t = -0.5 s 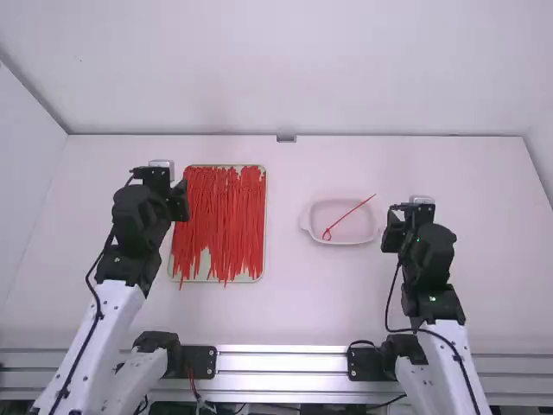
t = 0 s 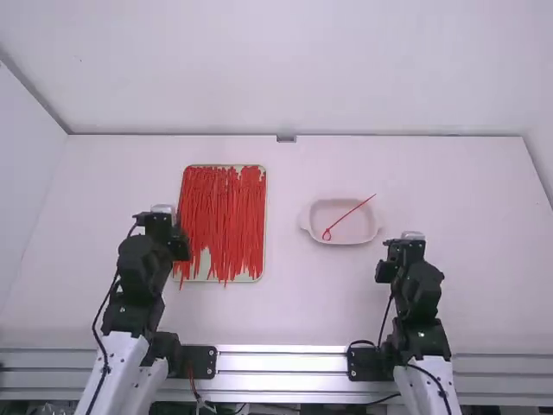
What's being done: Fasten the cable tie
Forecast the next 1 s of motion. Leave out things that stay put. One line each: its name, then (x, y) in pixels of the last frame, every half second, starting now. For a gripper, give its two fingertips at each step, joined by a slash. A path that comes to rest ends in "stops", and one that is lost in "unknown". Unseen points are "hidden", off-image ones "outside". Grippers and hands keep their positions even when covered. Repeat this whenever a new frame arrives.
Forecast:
robot's left gripper: (178, 217)/(180, 217) (183, 241)/(183, 241) (181, 241)/(181, 241)

